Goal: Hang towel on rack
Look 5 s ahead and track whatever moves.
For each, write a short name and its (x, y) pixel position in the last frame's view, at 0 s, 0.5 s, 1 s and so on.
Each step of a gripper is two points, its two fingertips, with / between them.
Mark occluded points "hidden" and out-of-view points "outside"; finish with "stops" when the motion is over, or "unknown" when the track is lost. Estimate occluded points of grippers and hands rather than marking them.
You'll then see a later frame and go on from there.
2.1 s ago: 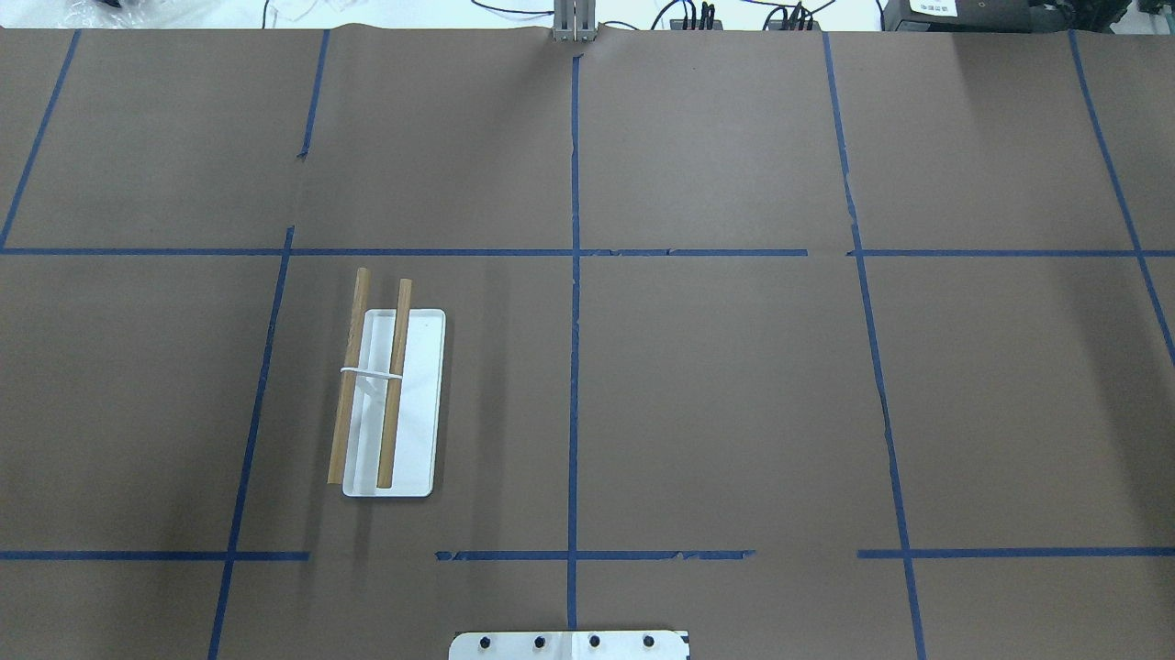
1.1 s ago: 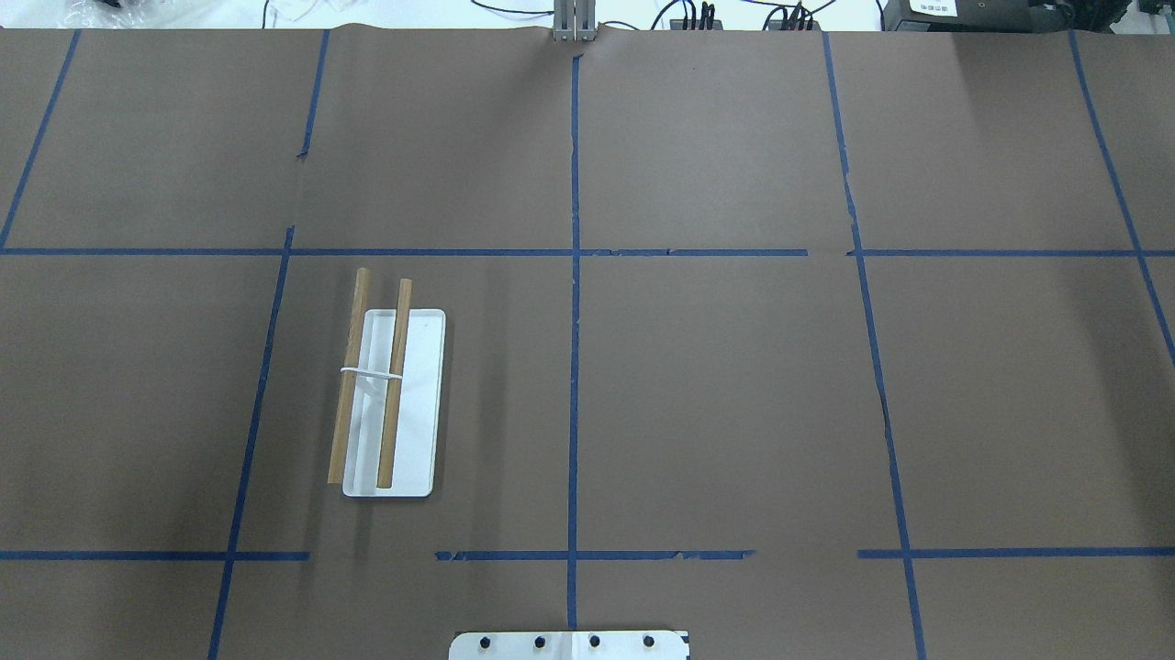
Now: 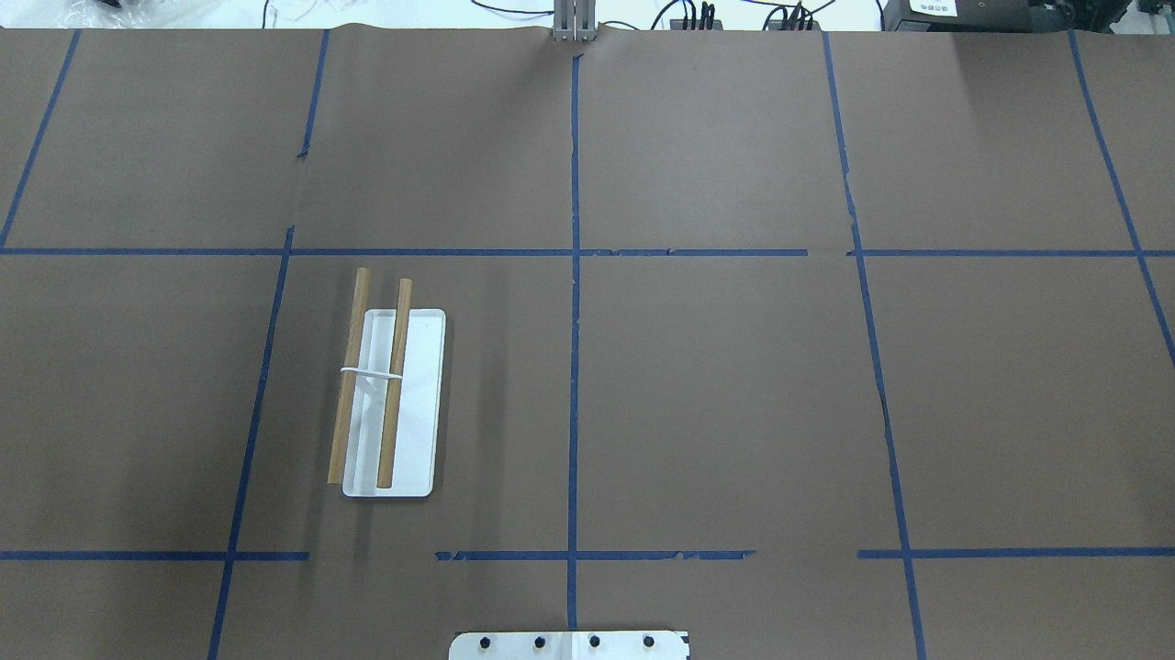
purple towel: hidden hidden hidden hidden hidden hidden hidden (1139, 232) (947, 99) (788, 121) (665, 159)
robot's left gripper: outside outside outside outside outside outside outside outside outside/(30, 100) (168, 128)/(228, 85) (352, 193)/(400, 125)
robot's right gripper: outside outside outside outside outside outside outside outside (989, 48)/(990, 49) (810, 68)/(811, 69) (668, 112)/(669, 113)

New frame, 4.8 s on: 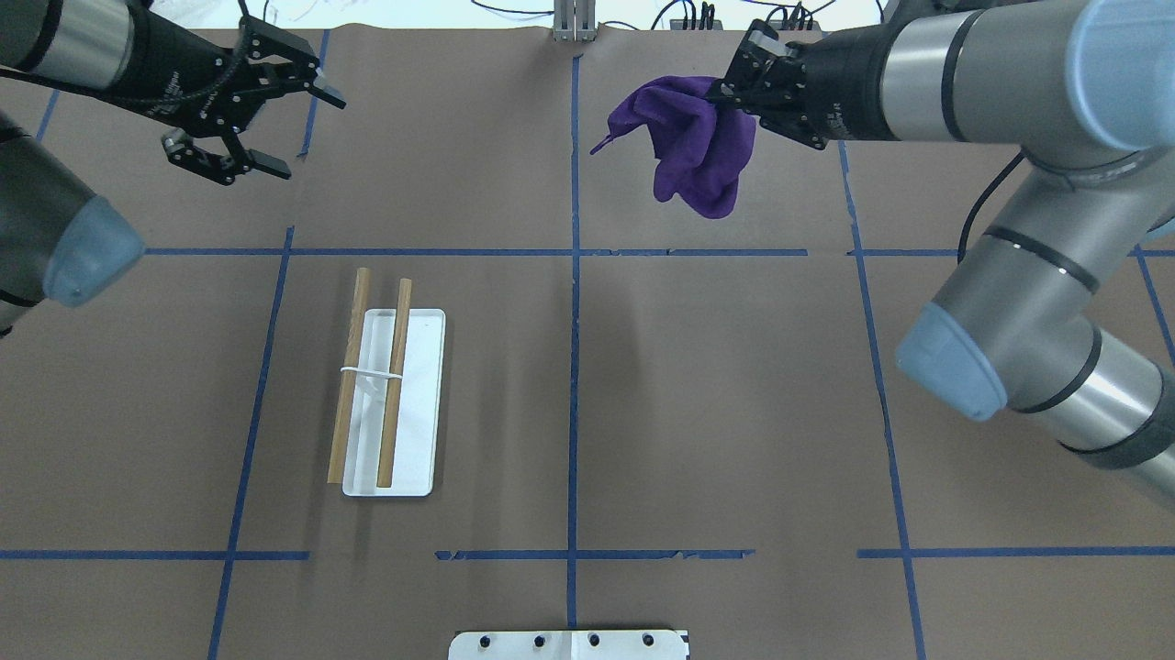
purple towel: (694, 141) (622, 186) (614, 198) (619, 200) (628, 204) (629, 208) (608, 224) (595, 231) (599, 229) (589, 233) (521, 256)
robot's left gripper: (290, 169)/(342, 106) (454, 231)/(499, 156) (512, 249)/(558, 170) (511, 249)/(556, 170) (501, 231)/(544, 150) (497, 214)/(538, 130) (507, 217)/(547, 132) (519, 240)/(562, 157) (537, 227)/(562, 179) (550, 200)/(551, 198) (546, 175)/(547, 173)
robot's right gripper: (712, 93)/(713, 94) (623, 142)/(624, 143) (615, 147)/(616, 148) (623, 147)/(624, 148) (641, 151)/(643, 152) (640, 157)/(641, 158) (616, 179)/(617, 180) (609, 176)/(610, 177) (610, 172)/(611, 173) (608, 174)/(609, 175) (617, 196)/(656, 234)

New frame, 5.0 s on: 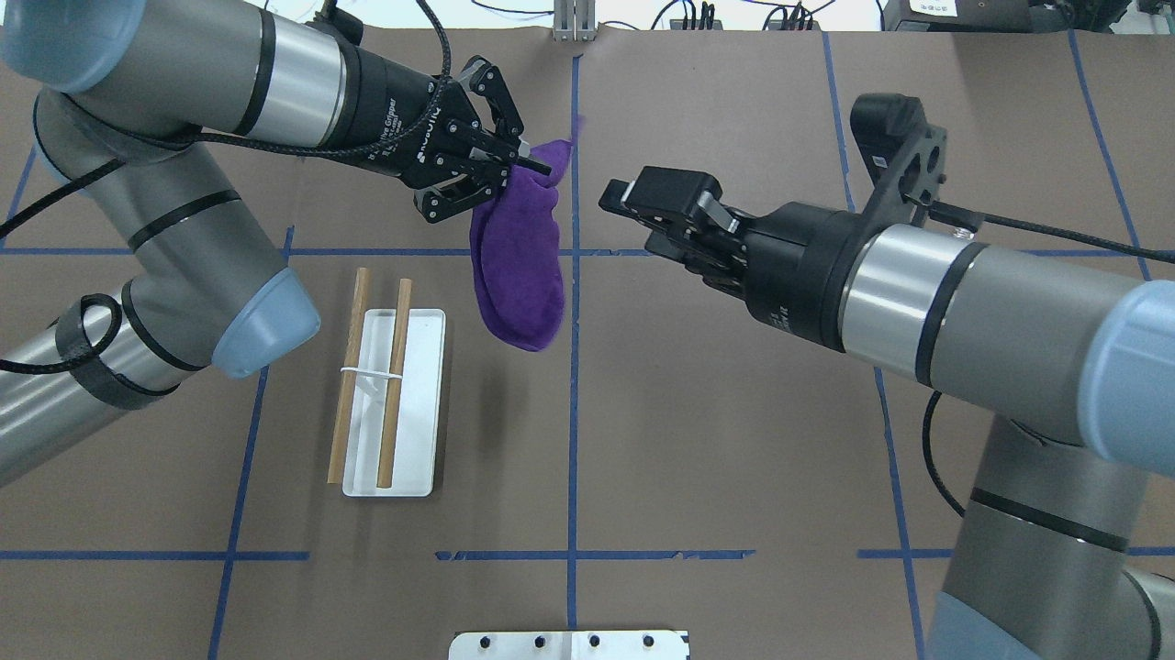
purple towel: (520, 253) (544, 295) (568, 338) (592, 380) (526, 401) (449, 396) (384, 379) (371, 373) (367, 369) (384, 373) (391, 374)
robot's left gripper: (545, 176)/(546, 174) (548, 170)/(549, 168) (566, 218)/(568, 216) (562, 282)/(564, 280) (503, 331)/(505, 329) (384, 318)/(386, 317) (265, 298)/(267, 297) (229, 304)/(231, 303) (205, 305)/(219, 302) (132, 287)/(219, 286) (36, 216)/(133, 234)
robot's right gripper: (611, 191)/(648, 228) (738, 267)/(797, 299) (860, 272)/(937, 284) (977, 263)/(1065, 266) (1056, 283)/(1153, 272) (1064, 291)/(1161, 277) (1074, 289)/(1169, 281) (1103, 268)/outside (1119, 250)/outside outside outside

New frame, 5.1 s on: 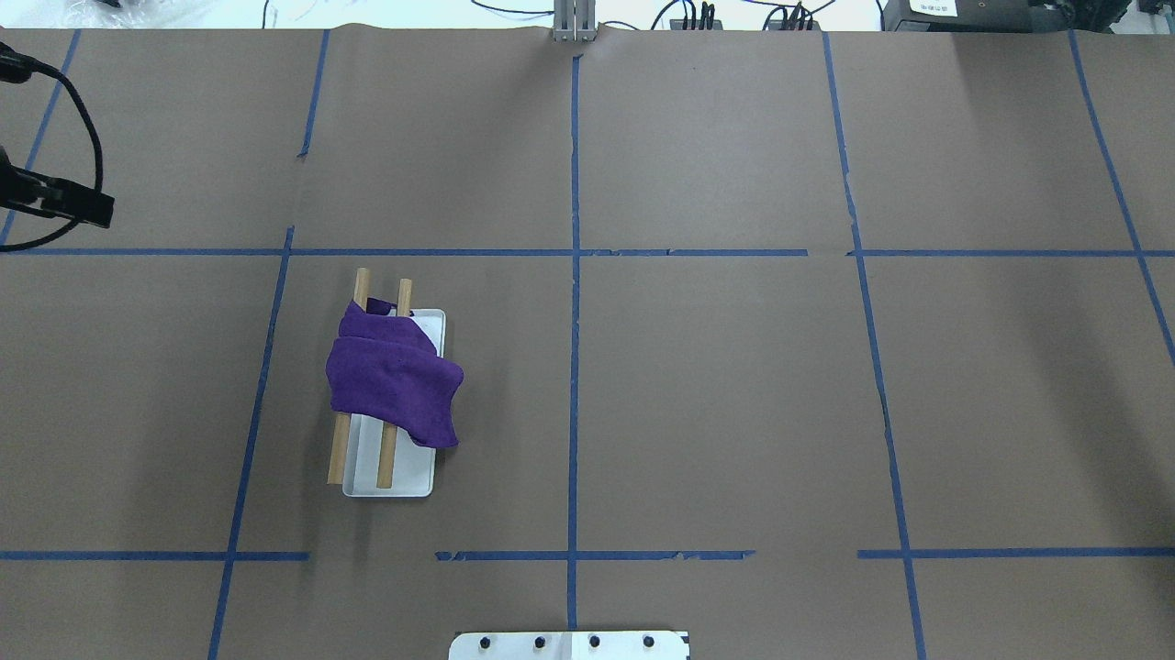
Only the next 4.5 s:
robot's left gripper: (6, 198)/(103, 219) outside outside outside stops

